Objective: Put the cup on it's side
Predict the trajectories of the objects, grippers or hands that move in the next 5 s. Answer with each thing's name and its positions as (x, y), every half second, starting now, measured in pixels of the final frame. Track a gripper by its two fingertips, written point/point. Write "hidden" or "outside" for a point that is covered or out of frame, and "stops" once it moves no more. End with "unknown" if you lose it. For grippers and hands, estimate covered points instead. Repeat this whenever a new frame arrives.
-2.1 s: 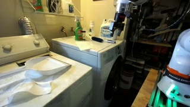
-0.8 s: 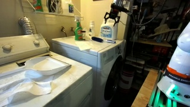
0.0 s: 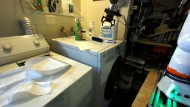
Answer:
gripper: (110, 29)/(103, 26) (107, 31)/(100, 29) (104, 33)/(98, 30) (103, 34)/(98, 31) (103, 34)/(97, 32) (103, 35)/(97, 32) (104, 36)/(98, 34) (104, 36)/(99, 34) stops

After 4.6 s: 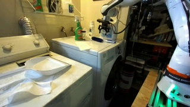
clear plastic cup: (103, 37) (103, 37) (103, 37) (103, 37) (103, 37) (103, 37) (103, 37) (103, 37) (103, 36) (103, 34) (102, 31)
gripper: (106, 35)/(100, 33) (106, 35)/(100, 34) (107, 38)/(101, 36) (107, 39)/(102, 37) (107, 34)/(101, 33) (105, 34)/(99, 31) (103, 36)/(100, 35) (103, 38)/(102, 37) (103, 36)/(102, 36) (101, 34)/(101, 34) (98, 28)/(98, 28)

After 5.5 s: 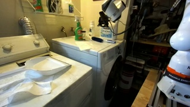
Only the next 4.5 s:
clear plastic cup: (100, 28) (100, 28) (100, 29) (101, 31) (102, 34) (102, 36) stops
gripper: (98, 26)/(98, 26) (97, 25)/(97, 25) (98, 28)/(98, 28) (99, 30)/(99, 30) (100, 34)/(100, 34) (101, 37)/(100, 34) (103, 38)/(100, 32) (104, 35)/(101, 29) (108, 34)/(104, 29) (111, 26)/(104, 23)

